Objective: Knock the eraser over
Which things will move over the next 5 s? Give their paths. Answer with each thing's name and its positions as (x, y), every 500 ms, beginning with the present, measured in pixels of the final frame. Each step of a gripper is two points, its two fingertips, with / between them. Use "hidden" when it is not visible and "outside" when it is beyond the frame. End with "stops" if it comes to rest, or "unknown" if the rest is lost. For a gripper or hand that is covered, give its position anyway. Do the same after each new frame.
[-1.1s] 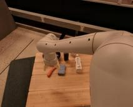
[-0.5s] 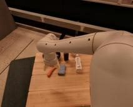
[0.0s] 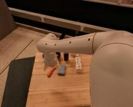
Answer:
robot's right gripper: (46, 71)/(59, 69) (46, 71)/(59, 69) (46, 71)/(59, 69) (48, 68)/(60, 66) (53, 63)/(64, 61) (53, 62)/(65, 61) (57, 64)/(68, 64) (59, 63)/(69, 62) (58, 61)/(67, 60) (57, 59)/(67, 56) (58, 60)/(67, 57)

